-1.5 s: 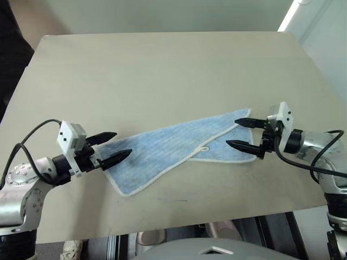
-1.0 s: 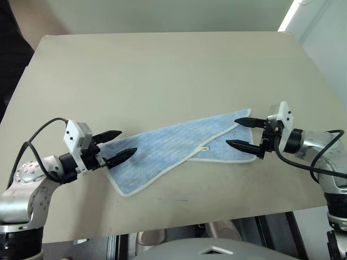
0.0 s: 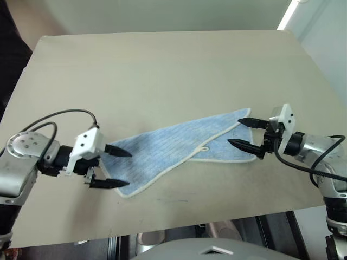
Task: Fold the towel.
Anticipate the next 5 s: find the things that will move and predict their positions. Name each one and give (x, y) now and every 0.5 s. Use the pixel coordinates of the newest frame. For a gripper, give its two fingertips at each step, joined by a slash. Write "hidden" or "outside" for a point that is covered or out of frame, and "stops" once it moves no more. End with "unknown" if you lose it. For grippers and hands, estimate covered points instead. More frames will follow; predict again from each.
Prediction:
light blue towel: (173, 148) (176, 146) (179, 143) (181, 141) (183, 140) (182, 142) (179, 142) (174, 139) stops
left gripper: (132, 156)/(130, 183) (131, 160)/(129, 179) (129, 165)/(129, 175) (128, 168)/(128, 171) (127, 157)/(128, 173) (126, 164)/(126, 180) (125, 172)/(125, 175) (120, 126)/(121, 128) (122, 129)/(122, 131) (124, 132)/(124, 135) (125, 133)/(125, 135)
right gripper: (237, 120)/(227, 140) (237, 122)/(227, 141) (237, 123)/(226, 142) (236, 123)/(226, 142) (237, 119)/(226, 139) (236, 119)/(225, 139) (237, 119)/(226, 137) (240, 109)/(227, 129) (241, 102)/(232, 123) (240, 96)/(237, 119) (239, 105)/(239, 111)

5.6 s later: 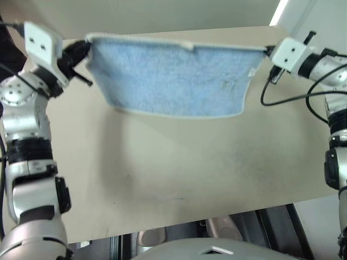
light blue towel: (173, 76) (171, 64) (169, 95) (170, 116) (171, 125) (171, 125) (170, 124) (165, 122) (165, 119) (164, 115) (164, 115)
left gripper: (89, 42)/(91, 44) (82, 66)/(83, 68) (89, 90)/(89, 92) (92, 113)/(93, 115) (94, 122)/(94, 124) (94, 122)/(94, 124) (95, 122)/(95, 124) (99, 119)/(99, 121) (94, 111)/(94, 113) (100, 105)/(101, 106) (85, 94)/(104, 109)
right gripper: (265, 49)/(264, 52) (269, 57)/(268, 60) (259, 90)/(257, 94) (252, 124)/(251, 127) (249, 137)/(248, 141) (249, 137)/(248, 141) (248, 134)/(246, 138) (241, 120)/(240, 123) (242, 106)/(241, 109) (235, 101)/(234, 103) (249, 84)/(237, 107)

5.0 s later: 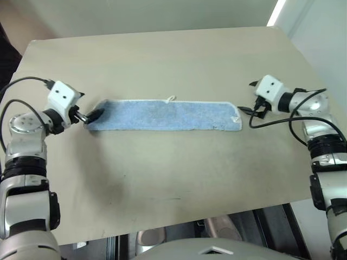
light blue towel: (164, 115) (164, 115) (164, 115) (164, 115) (182, 113) (214, 111) (186, 114) (187, 114) (185, 114) (185, 114) (191, 116)
left gripper: (85, 94)/(104, 109) (73, 80)/(97, 94) (115, 90)/(131, 111) (129, 101)/(142, 122) (132, 102)/(144, 122) (134, 102)/(146, 123) (138, 101)/(150, 122) (137, 105)/(149, 125) (132, 113)/(147, 125) (134, 141)/(138, 136) (141, 126)/(144, 118)
right gripper: (249, 84)/(237, 107) (244, 116)/(241, 113) (236, 135)/(230, 128) (226, 127)/(219, 110) (245, 115)/(241, 104) (278, 99)/(277, 95) (211, 118)/(210, 119) (212, 105)/(202, 118) (221, 104)/(220, 105) (212, 112)/(211, 113) (213, 90)/(211, 90)

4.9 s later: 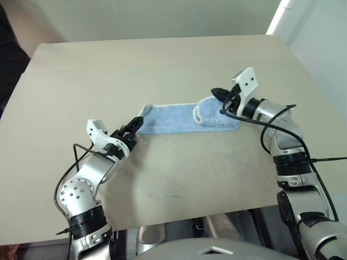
light blue towel: (189, 116) (196, 116) (197, 116) (184, 112) (195, 112) (200, 117) stops
left gripper: (139, 126)/(143, 117) (148, 127)/(149, 122) (151, 126)/(151, 123) (144, 94)/(145, 92) (198, 97)/(199, 97) (214, 113)/(216, 114) (191, 97)/(192, 98) (194, 108)/(195, 108) (194, 114)/(195, 116) (188, 119)/(189, 120) (178, 111)/(179, 112)
right gripper: (213, 90)/(211, 90) (214, 88)/(212, 89) (212, 120)/(211, 121) (226, 127)/(225, 128) (234, 127)/(233, 128) (236, 121)/(235, 122) (224, 102)/(223, 103) (218, 107)/(217, 108) (215, 112)/(213, 113) (215, 118)/(213, 119) (226, 111)/(219, 113)

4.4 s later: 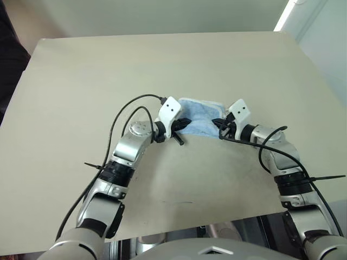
light blue towel: (200, 118) (200, 118) (200, 117) (201, 117) (201, 117) (201, 117) (200, 117) (199, 117) (198, 116) (197, 114) (221, 109)
left gripper: (190, 120)/(191, 121) (180, 113)/(181, 113) (170, 105)/(171, 105) (165, 102)/(166, 102) (165, 102)/(166, 102) (165, 102)/(166, 102) (167, 102)/(168, 102) (169, 101)/(170, 101) stops
right gripper: (213, 119)/(211, 120) (223, 113)/(217, 114) (234, 106)/(223, 109) (239, 103)/(225, 106) (240, 103)/(226, 106) (240, 104)/(225, 107) (233, 117)/(223, 116) (226, 131)/(221, 126) (221, 126)/(216, 122) (216, 122)/(211, 118) (235, 111)/(231, 107)

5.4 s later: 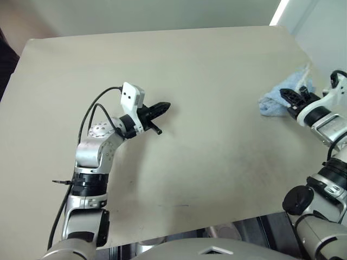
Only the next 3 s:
light blue towel: (287, 95) (296, 110) (295, 113) (294, 113) (291, 114) (288, 115) (285, 115)
left gripper: (170, 103)/(171, 104) (173, 103)/(174, 104) (175, 103)/(176, 104) (176, 103)/(177, 104) (169, 111)/(170, 112) (160, 122)/(161, 122) (152, 132)/(153, 133)
right gripper: (282, 94)/(280, 90) (296, 124)/(297, 118) (296, 132)/(292, 116) (294, 130)/(290, 109) (270, 126)/(264, 114) (241, 121)/(230, 123) (212, 117)/(197, 131)

